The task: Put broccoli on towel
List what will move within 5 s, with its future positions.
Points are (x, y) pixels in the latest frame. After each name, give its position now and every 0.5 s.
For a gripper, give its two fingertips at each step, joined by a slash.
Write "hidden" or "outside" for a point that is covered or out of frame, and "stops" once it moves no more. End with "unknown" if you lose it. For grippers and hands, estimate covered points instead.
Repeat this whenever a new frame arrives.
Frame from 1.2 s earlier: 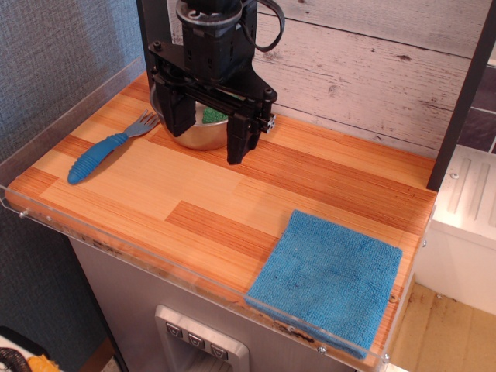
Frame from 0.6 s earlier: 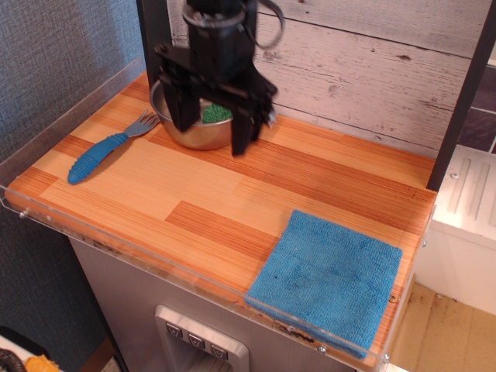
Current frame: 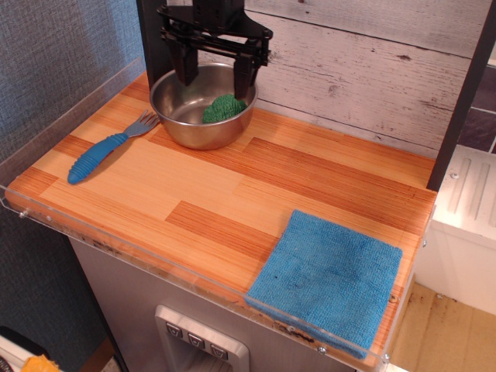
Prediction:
green toy broccoli: (224, 114) (224, 114) (222, 112) (207, 108) (191, 103) (189, 64) (228, 64) (274, 139) (305, 228) (316, 272) (318, 283)
black robot gripper: (188, 84)/(239, 98) (186, 90)/(236, 103) (185, 98)/(233, 110) (179, 103)/(221, 113) (172, 108)/(209, 115) (171, 72)/(204, 79) (204, 73)/(240, 81) (245, 145)/(284, 160) (276, 226)/(318, 250) (290, 259)/(337, 291) (271, 212)/(331, 243)

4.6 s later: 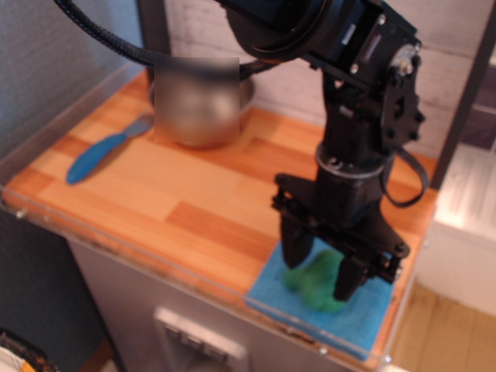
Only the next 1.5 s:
black robot gripper: (293, 266)/(341, 299) (266, 199)/(329, 229) (232, 144)/(293, 166) (212, 119)/(266, 138)

